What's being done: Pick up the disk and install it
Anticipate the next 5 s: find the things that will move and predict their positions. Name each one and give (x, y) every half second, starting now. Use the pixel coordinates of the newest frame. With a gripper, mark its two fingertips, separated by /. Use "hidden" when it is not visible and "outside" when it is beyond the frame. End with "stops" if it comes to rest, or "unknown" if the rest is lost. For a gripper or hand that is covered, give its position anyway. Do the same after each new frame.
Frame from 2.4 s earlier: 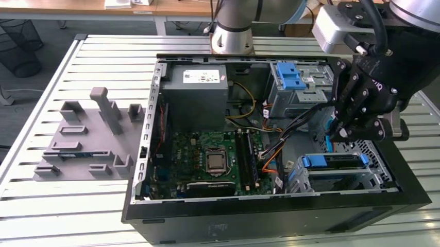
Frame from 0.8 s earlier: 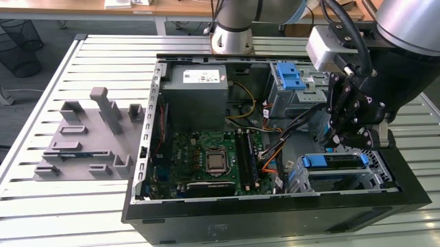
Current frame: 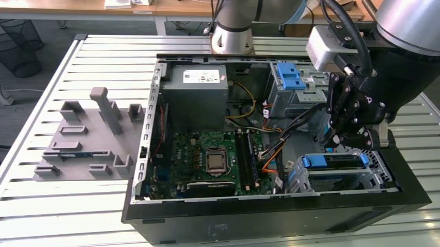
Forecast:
gripper: (329, 144)/(329, 145) (330, 144)/(330, 144) (337, 144)/(337, 144) (341, 144)/(341, 144) (341, 144)/(342, 144) (341, 144)/(342, 144) (343, 144)/(343, 144) (350, 142)/(350, 142) (352, 139)/(352, 139) (349, 133)/(349, 134) (348, 132)/(348, 132)

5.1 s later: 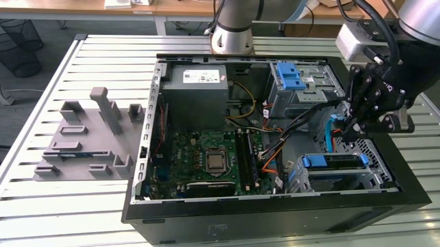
gripper: (348, 132)/(348, 133) (348, 131)/(349, 135) (349, 133)/(350, 137) (349, 134)/(351, 138) stops

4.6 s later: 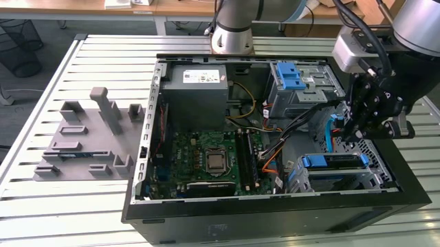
gripper: (349, 133)/(352, 140) (349, 133)/(352, 140) (347, 134)/(351, 141) (347, 136)/(350, 141) (348, 137)/(349, 140) (350, 140)/(351, 143) (350, 142)/(351, 145) (349, 144)/(350, 147) (350, 149)/(351, 152) stops

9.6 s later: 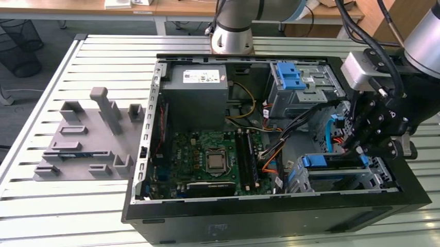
gripper: (349, 148)/(352, 155) (350, 150)/(351, 152) (350, 151)/(350, 151) (350, 150)/(350, 151) (350, 150)/(350, 150) (349, 150)/(349, 150) (341, 151)/(341, 151) (342, 149)/(342, 149) (345, 144)/(345, 144) (342, 142)/(342, 142) (344, 138)/(344, 138)

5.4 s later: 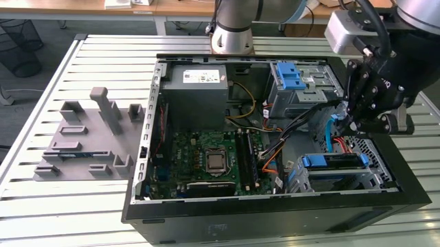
gripper: (345, 132)/(345, 133) (344, 126)/(344, 126) (342, 120)/(342, 121) (341, 119)/(341, 119) (341, 118)/(341, 118) (339, 114)/(341, 118) (337, 113)/(341, 120) (338, 116)/(341, 123) (339, 120)/(342, 127) (338, 123)/(341, 130) (339, 126)/(340, 129)

